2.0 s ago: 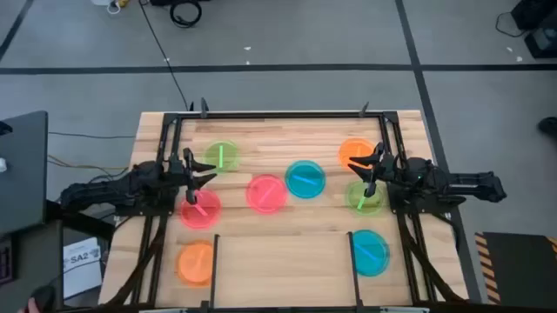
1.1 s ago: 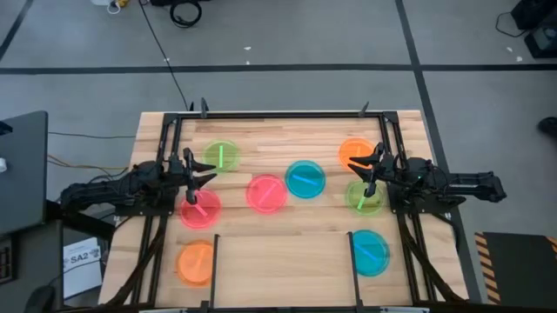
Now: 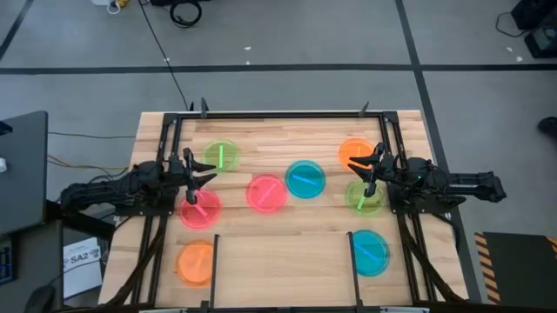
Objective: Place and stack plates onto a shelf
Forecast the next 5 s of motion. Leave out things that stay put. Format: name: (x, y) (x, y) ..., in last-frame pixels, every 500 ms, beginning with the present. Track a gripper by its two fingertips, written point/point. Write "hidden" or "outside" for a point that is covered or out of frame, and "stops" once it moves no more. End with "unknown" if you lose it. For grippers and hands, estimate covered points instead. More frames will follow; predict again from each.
robot's right gripper: (347, 163)/(349, 158) (348, 163)/(349, 157) (352, 153)/(356, 145) (359, 144)/(364, 134) (365, 121)/(376, 113) (354, 113)/(366, 107) (343, 126)/(352, 118) (343, 135)/(350, 126) (350, 143)/(356, 134) stops

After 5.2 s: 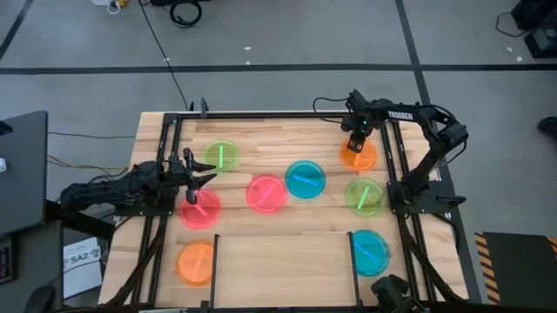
orange plastic plate: (358, 155) (353, 152) (349, 149) (347, 141) (344, 134) (339, 131) (332, 143) (327, 168) (324, 205) (319, 239) (314, 259)
robot's right gripper: (354, 141)/(356, 137) (354, 139)/(355, 136) (353, 137)/(354, 136) (354, 136)/(354, 136) (352, 121)/(352, 121) (346, 112)/(346, 112) (338, 123)/(338, 123) (326, 147)/(326, 147) (323, 184)/(323, 184) (313, 213)/(313, 213) (310, 233)/(310, 233)

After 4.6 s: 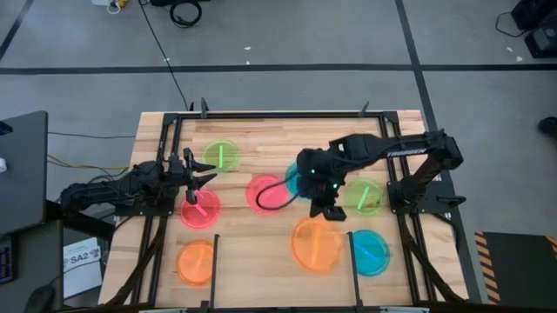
orange plastic plate: (317, 245) (313, 263) (313, 273) stops
robot's right gripper: (312, 219)/(312, 219) (310, 235)/(310, 235) (312, 247)/(312, 247) (314, 247)/(314, 247) (315, 247)/(315, 245) (314, 247)/(313, 240) (314, 248)/(312, 239) (322, 224)/(320, 214) (332, 204)/(331, 194) (342, 191)/(342, 183) (342, 189)/(343, 180)

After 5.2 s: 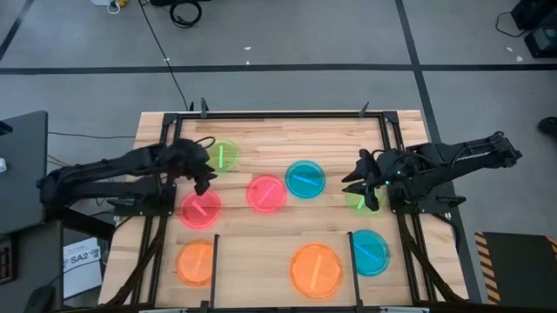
pink plastic plate: (200, 209) (200, 209) (200, 209) (200, 209) (200, 209) (200, 209) (201, 208) (205, 205) (204, 204) (202, 201) (213, 197)
robot's left gripper: (215, 171)/(217, 176) (210, 168)/(214, 172) (198, 181)/(201, 185) (196, 184)/(200, 188) (194, 187)/(198, 191) (192, 189)/(197, 193) (193, 191)/(195, 193) (194, 192)/(194, 192) (191, 193)/(191, 193) (188, 186)/(188, 186) (193, 163)/(193, 163)

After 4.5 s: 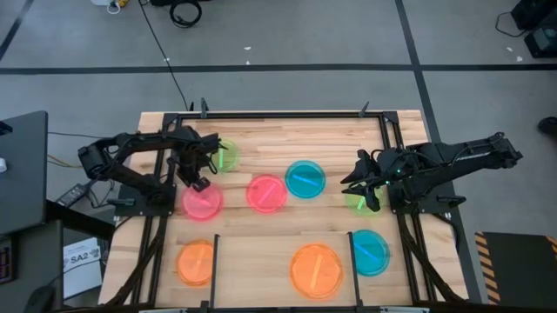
pink plastic plate: (202, 201) (213, 197) (225, 192) (236, 188) (249, 225) (255, 250) (259, 268) stops
robot's left gripper: (188, 186)/(188, 186) (193, 163)/(193, 163) (207, 148)/(207, 148) (220, 175)/(220, 175) (232, 208)/(232, 208) (240, 243)/(240, 243) (240, 249)/(240, 249) stops

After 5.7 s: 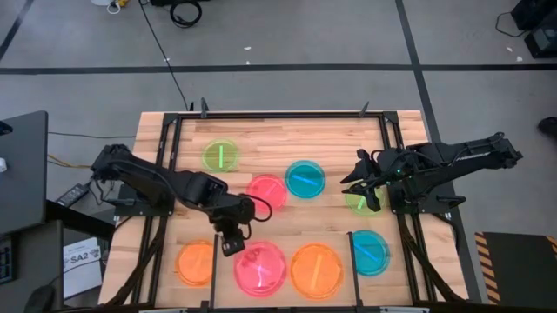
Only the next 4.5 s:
robot's left gripper: (238, 235)/(240, 241) (237, 206)/(237, 212) (220, 172)/(222, 178) (226, 183)/(227, 189) (233, 183)/(233, 189) stops
robot's right gripper: (342, 192)/(341, 183) (342, 192)/(341, 183) (343, 192)/(342, 184) (340, 182)/(340, 174) (345, 166)/(347, 160) (348, 163)/(350, 157) (352, 171)/(352, 165) (352, 177)/(351, 171) (354, 182)/(352, 176) (355, 185)/(354, 180)

